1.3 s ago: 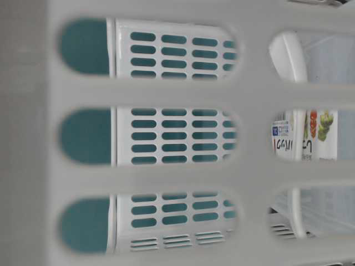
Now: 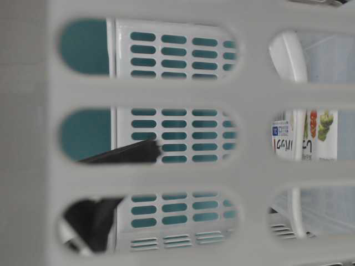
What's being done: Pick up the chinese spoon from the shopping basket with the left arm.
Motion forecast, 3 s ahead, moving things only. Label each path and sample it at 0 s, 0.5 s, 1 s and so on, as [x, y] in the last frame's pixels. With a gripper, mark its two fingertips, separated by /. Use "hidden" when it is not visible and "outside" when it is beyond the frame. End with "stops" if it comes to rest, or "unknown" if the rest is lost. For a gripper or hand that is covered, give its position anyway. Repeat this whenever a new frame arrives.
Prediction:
white chinese spoon: [292, 122] [292, 122] [296, 121] [222, 119] hidden hidden hidden
black robot gripper: [160, 149]/[154, 141] [295, 141]/[290, 129] [335, 124]/[327, 116] [255, 126]/[251, 121] outside outside outside

